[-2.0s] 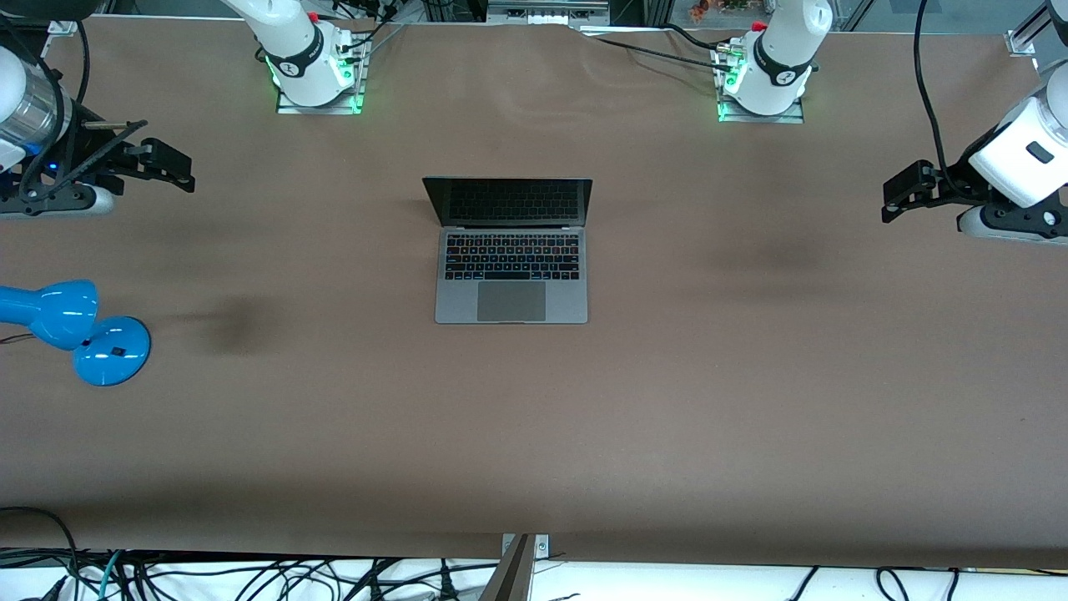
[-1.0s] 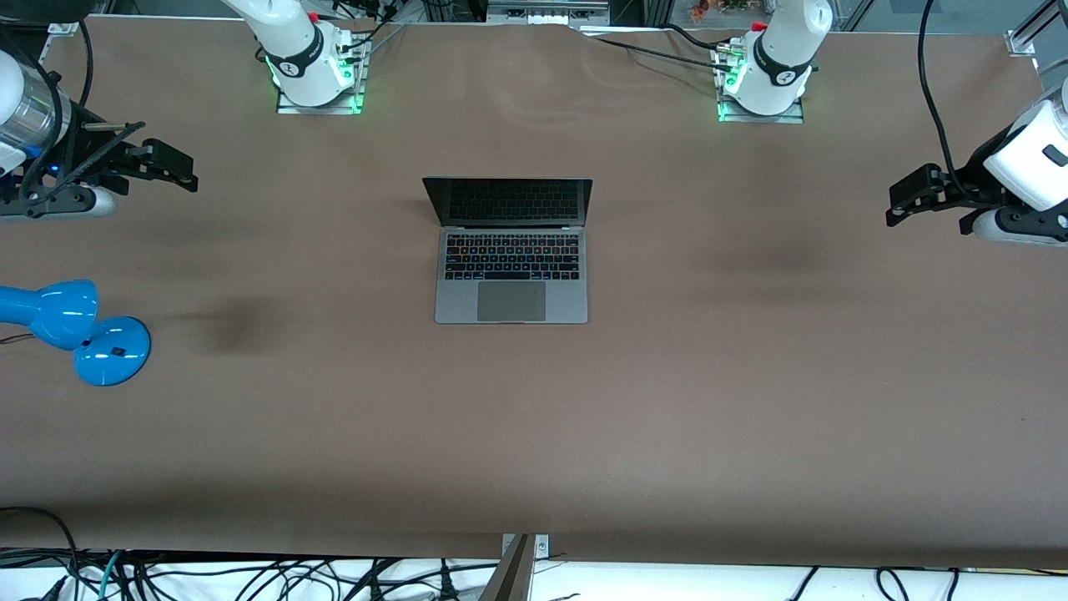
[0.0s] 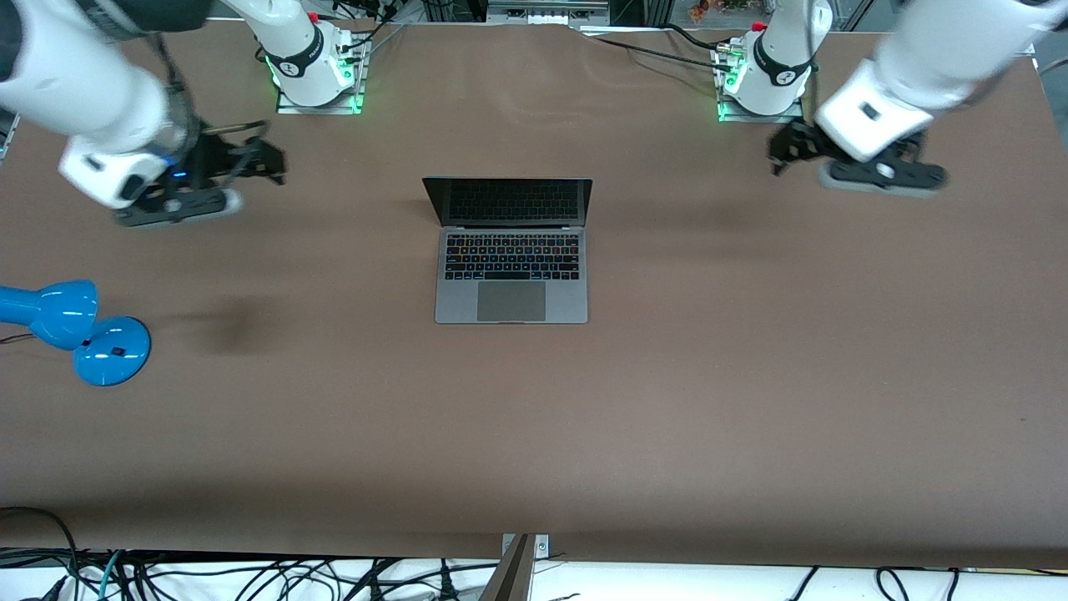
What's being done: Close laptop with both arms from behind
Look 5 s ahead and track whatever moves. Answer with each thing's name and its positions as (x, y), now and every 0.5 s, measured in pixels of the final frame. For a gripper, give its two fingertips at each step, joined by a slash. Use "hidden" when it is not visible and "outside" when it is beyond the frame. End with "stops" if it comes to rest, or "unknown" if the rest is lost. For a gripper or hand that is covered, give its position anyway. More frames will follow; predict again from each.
grey laptop: (511, 250) (511, 250) (511, 250) (511, 250) (511, 250) (511, 250) (511, 253) (511, 262) (511, 268) stops
robot's left gripper: (777, 170)/(840, 176) (664, 126)/(721, 128) (616, 126)/(667, 126) (602, 134)/(617, 133) (580, 142)/(581, 142) (569, 157)/(570, 157) (571, 179)/(571, 179) (573, 197)/(573, 197) (572, 209)/(573, 209) (575, 225)/(576, 225) (580, 235)/(581, 235)
robot's right gripper: (219, 190)/(279, 180) (334, 157)/(387, 153) (401, 144)/(413, 145) (428, 134)/(437, 134) (437, 141)/(443, 141) (442, 159)/(448, 158) (437, 175)/(442, 174) (440, 195)/(446, 195) (438, 204)/(444, 203) (437, 219)/(442, 219) (433, 241)/(438, 241)

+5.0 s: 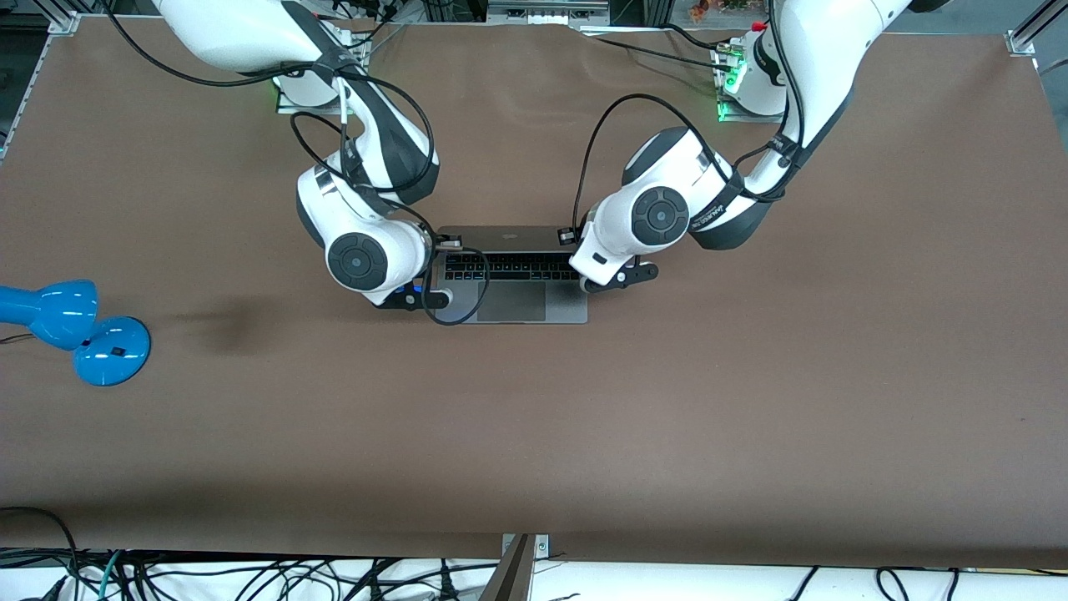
robot's left gripper: (580, 234)/(581, 233) (579, 245)/(579, 244) (580, 256)/(581, 256) (575, 270)/(576, 270) (575, 282)/(576, 282) (574, 290)/(575, 290) (573, 292)/(574, 292) (571, 293)/(575, 292) (565, 307)/(596, 297) (596, 298)/(643, 286) (672, 269)/(728, 263)
robot's right gripper: (433, 240)/(439, 240) (435, 256)/(440, 256) (437, 270)/(443, 270) (439, 283)/(445, 283) (441, 291)/(446, 291) (445, 298)/(450, 298) (446, 300)/(451, 300) (446, 302)/(453, 302) (429, 320)/(465, 319) (405, 323)/(452, 322) (312, 295)/(367, 299)

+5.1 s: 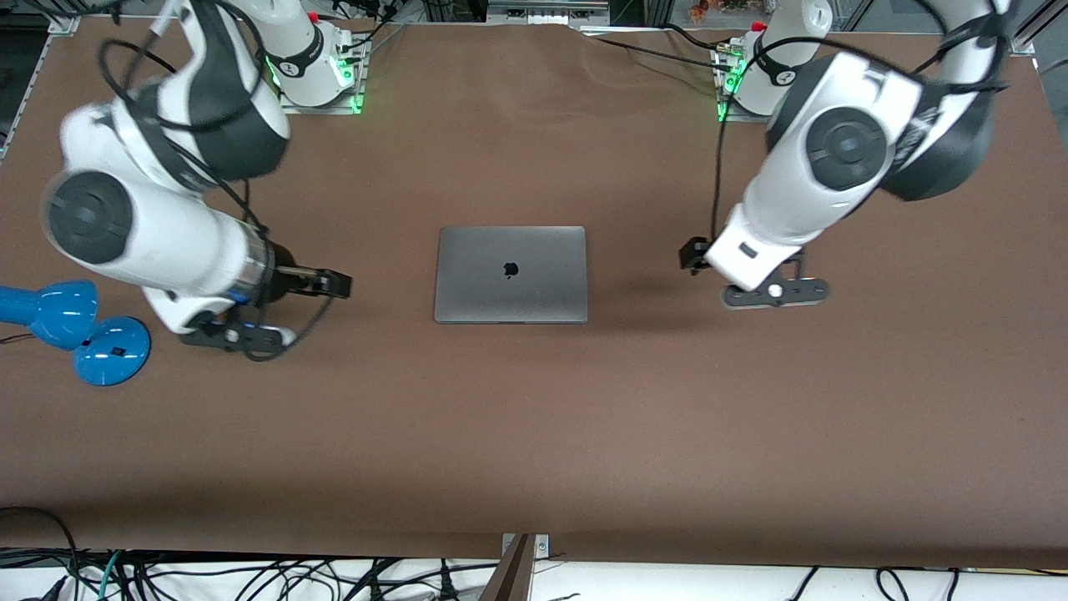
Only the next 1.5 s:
robot's left gripper: (691, 269)/(749, 264) (791, 259)/(855, 254) (854, 229)/(926, 224) (889, 217)/(965, 215)
robot's right gripper: (289, 287)/(346, 292) (179, 243)/(243, 245) (113, 219)/(176, 229) (88, 197)/(156, 208)

